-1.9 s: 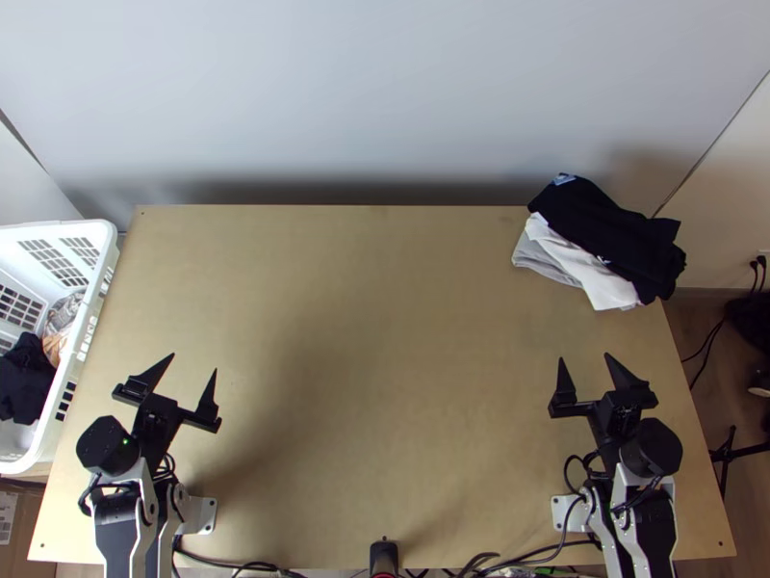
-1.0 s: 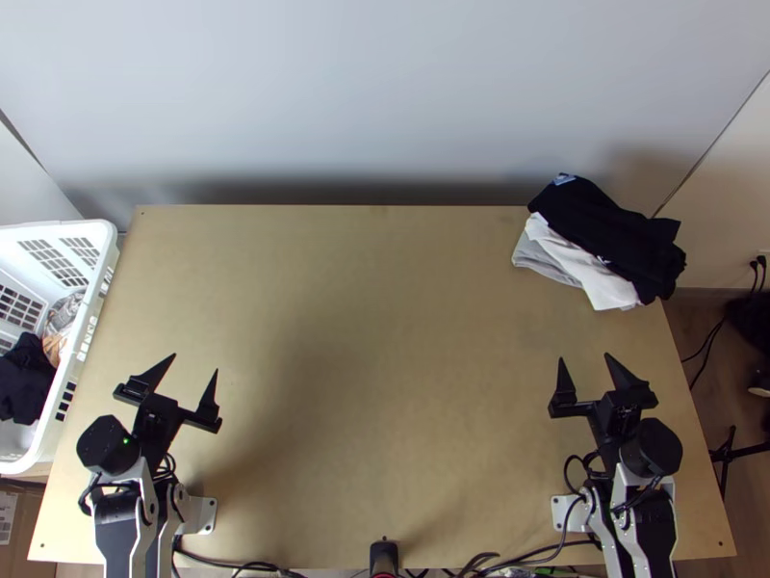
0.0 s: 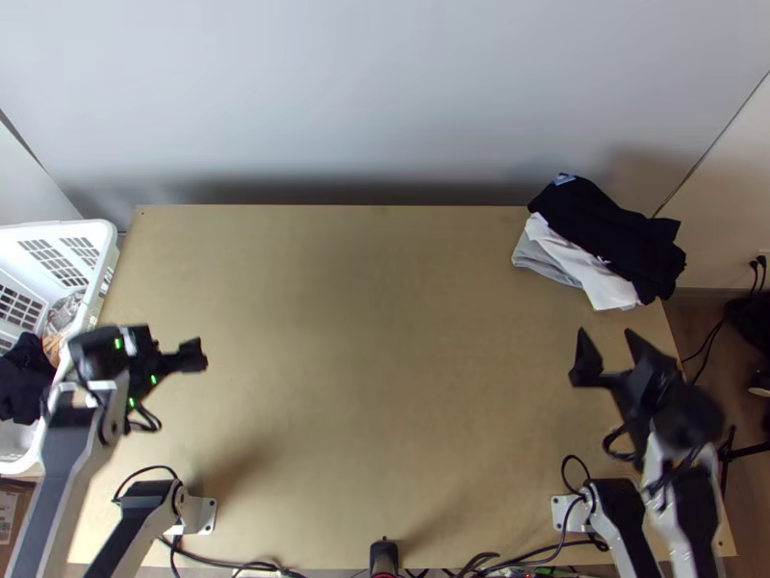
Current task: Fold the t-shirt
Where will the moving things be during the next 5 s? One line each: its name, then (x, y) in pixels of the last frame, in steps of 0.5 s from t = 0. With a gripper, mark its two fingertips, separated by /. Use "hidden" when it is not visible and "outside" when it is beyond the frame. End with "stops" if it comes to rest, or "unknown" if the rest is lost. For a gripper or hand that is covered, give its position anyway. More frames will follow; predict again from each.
dark navy t-shirt: (22, 379) (22, 379) (22, 379) (22, 379) (22, 379) (22, 378) (23, 375) (59, 348) (150, 291) (225, 268) (155, 284)
robot's left gripper: (158, 344)/(202, 341) (65, 322)/(110, 298) outside outside (20, 396)/(49, 368) (32, 388)/(56, 361) (44, 380)/(45, 379) outside (40, 184)/(40, 184) (160, 203)/(160, 203) (114, 237)/(114, 237)
robot's right gripper: (575, 327)/(625, 328) (580, 290)/(629, 292) (566, 298)/(613, 295) (560, 307)/(606, 300) (554, 317)/(600, 308) (557, 315)/(604, 308) (564, 318)/(611, 314) (565, 322)/(611, 319) (561, 325)/(606, 323) stops

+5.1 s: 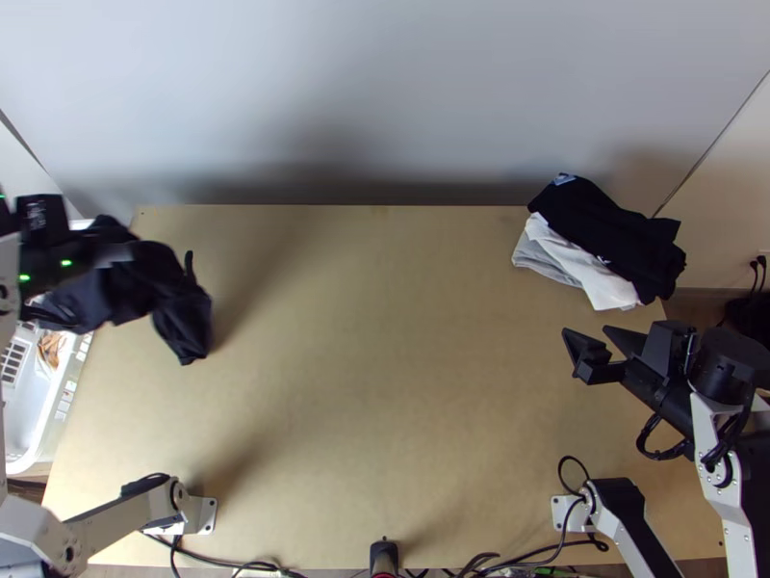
dark navy t-shirt: (135, 287) (383, 315) (390, 321) (397, 327) (403, 331) (403, 331) (403, 331) (409, 329) stops
robot's left gripper: (132, 236)/(132, 236) (259, 237)/(280, 246) (232, 273)/(269, 290) (224, 293)/(262, 313) (213, 292)/(253, 313) (204, 294)/(246, 315) (195, 294)/(237, 314) (192, 296)/(235, 316) (194, 295)/(236, 315) (227, 285)/(267, 304) (310, 261)/(344, 281)
robot's right gripper: (557, 330)/(601, 326) (557, 324)/(601, 321) (527, 323)/(567, 319) (454, 380)/(489, 362) (410, 381)/(439, 356) (396, 345)/(425, 321) (410, 327)/(414, 325) (459, 280)/(460, 280) (501, 283)/(539, 284) (461, 299)/(501, 285) (457, 305)/(496, 290)

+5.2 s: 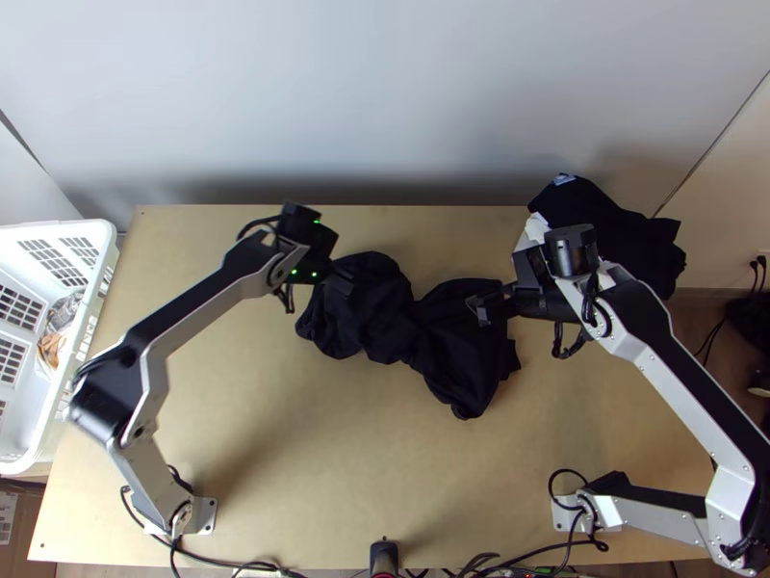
dark navy t-shirt: (413, 330) (413, 330) (408, 319) (360, 321) (342, 331) (336, 340) stops
robot's left gripper: (324, 264)/(356, 283) (328, 285)/(345, 293) (320, 260)/(320, 260) (210, 244)/(210, 244) (166, 322)/(206, 337) (169, 319)/(211, 334) (178, 320)/(218, 334) (175, 322)/(216, 336) (186, 358)/(224, 376) (184, 426)/(219, 445) (211, 415)/(245, 427)
robot's right gripper: (460, 302)/(499, 288) (462, 299)/(500, 287) (462, 294)/(501, 282) (462, 293)/(501, 281) (454, 296)/(492, 286) (429, 348)/(465, 342) (403, 420)/(437, 406) (383, 415)/(413, 398) (397, 384)/(398, 384) (404, 373)/(404, 373) (406, 372)/(406, 372)

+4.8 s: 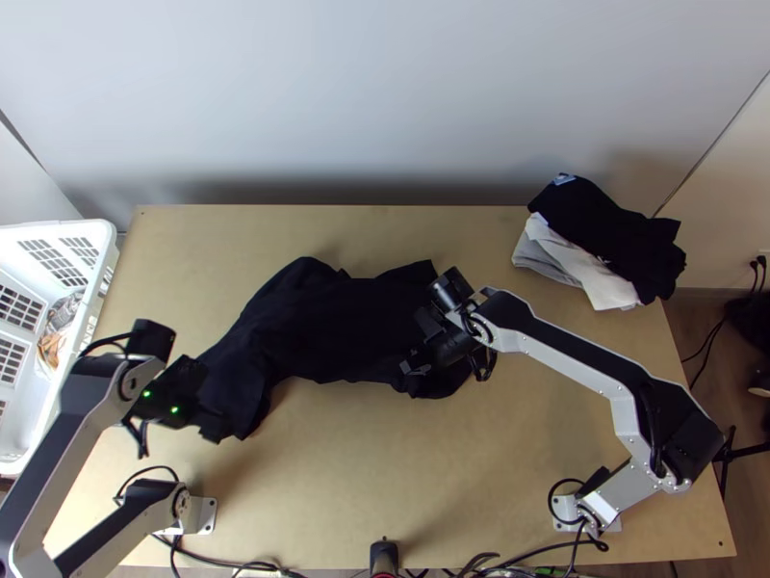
dark navy t-shirt: (334, 336) (334, 336) (339, 330) (349, 314) (352, 292) (357, 273) (350, 293) (336, 349) (333, 389) (337, 419) (350, 420)
robot's left gripper: (202, 421)/(237, 435) (197, 414)/(233, 426) (215, 404)/(235, 411) (237, 348)/(237, 348) (197, 251)/(197, 251) (159, 218)/(159, 218) (68, 220)/(68, 220) (43, 289)/(43, 289) (90, 357)/(90, 357) (136, 385)/(136, 385) (197, 356)/(197, 356)
robot's right gripper: (404, 373)/(404, 373) (411, 373)/(411, 372) (409, 373)/(409, 373) (417, 342)/(417, 342) (469, 257)/(469, 257) (557, 195)/(557, 195) (650, 194)/(651, 193) (657, 262)/(658, 261) (624, 320)/(625, 320) (589, 350)/(589, 350) (532, 351)/(532, 351)

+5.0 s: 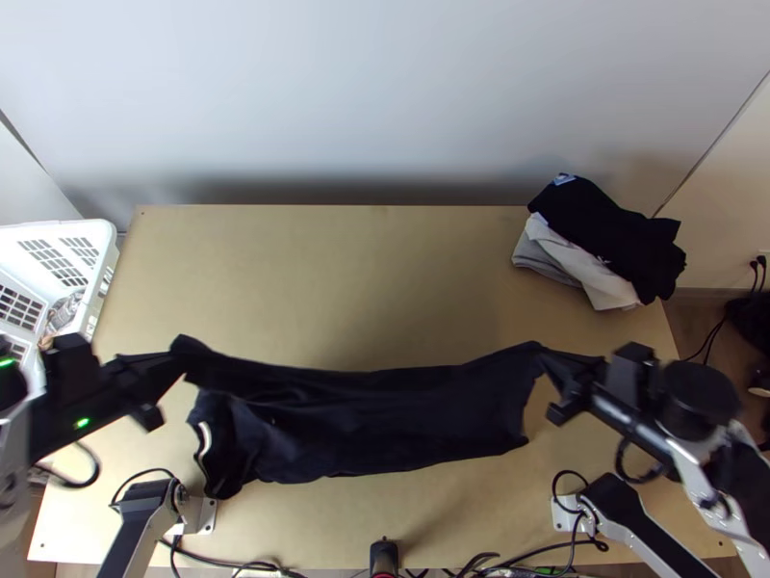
dark navy t-shirt: (350, 420) (356, 409) (366, 379) (369, 349) (371, 323) (366, 301) (360, 308) stops
robot's left gripper: (197, 356)/(197, 356) (250, 332)/(250, 332) (266, 291)/(266, 291) (275, 257)/(275, 257) (274, 229)/(274, 229) (261, 209)/(261, 209) (232, 212)/(265, 213) (224, 263)/(255, 277) (241, 349)/(265, 374) (249, 365)/(270, 394) (250, 364)/(271, 393)
robot's right gripper: (532, 351)/(532, 351) (495, 330)/(495, 329) (501, 280)/(501, 280) (501, 240)/(501, 240) (498, 227)/(498, 227) (497, 202)/(504, 203) (497, 187)/(534, 192) (502, 260)/(540, 265) (495, 355)/(531, 360) (487, 357)/(519, 360) (481, 344)/(491, 344)

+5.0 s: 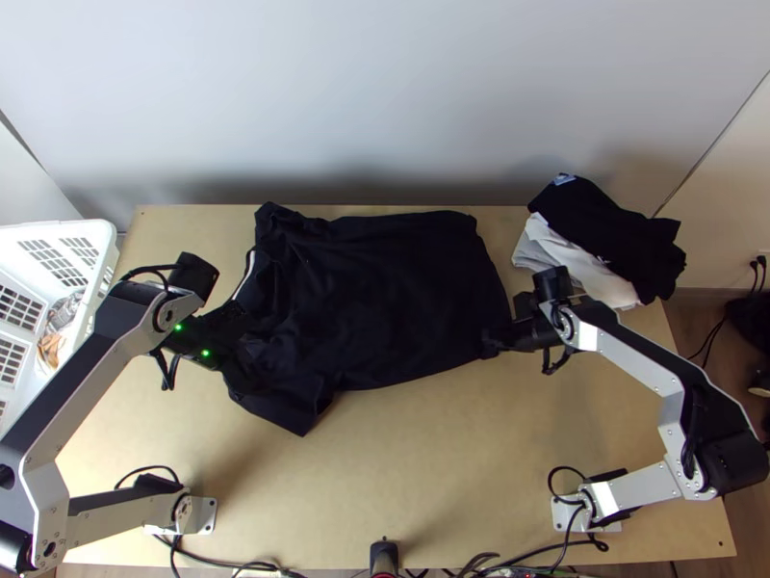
dark navy t-shirt: (360, 308) (361, 311) (362, 313) (362, 314) (362, 314) (362, 315) (360, 319) (354, 335) (348, 342) (344, 348) (344, 348)
robot's left gripper: (250, 364)/(271, 393) (245, 366)/(267, 393) (248, 366)/(268, 394) (252, 370)/(273, 397) (279, 385)/(297, 415) (281, 379)/(301, 409) (288, 414)/(288, 414) (264, 443)/(264, 443) (265, 411)/(268, 453) (245, 253)/(281, 274) (219, 233)/(254, 246)
robot's right gripper: (481, 344)/(491, 344) (496, 354)/(496, 354) (493, 399)/(524, 387) (488, 424)/(519, 406) (463, 409)/(493, 392) (453, 403)/(483, 387) (453, 402)/(484, 387) (454, 397)/(485, 382) (455, 391)/(484, 374) (451, 305)/(485, 295) (446, 269)/(481, 261)

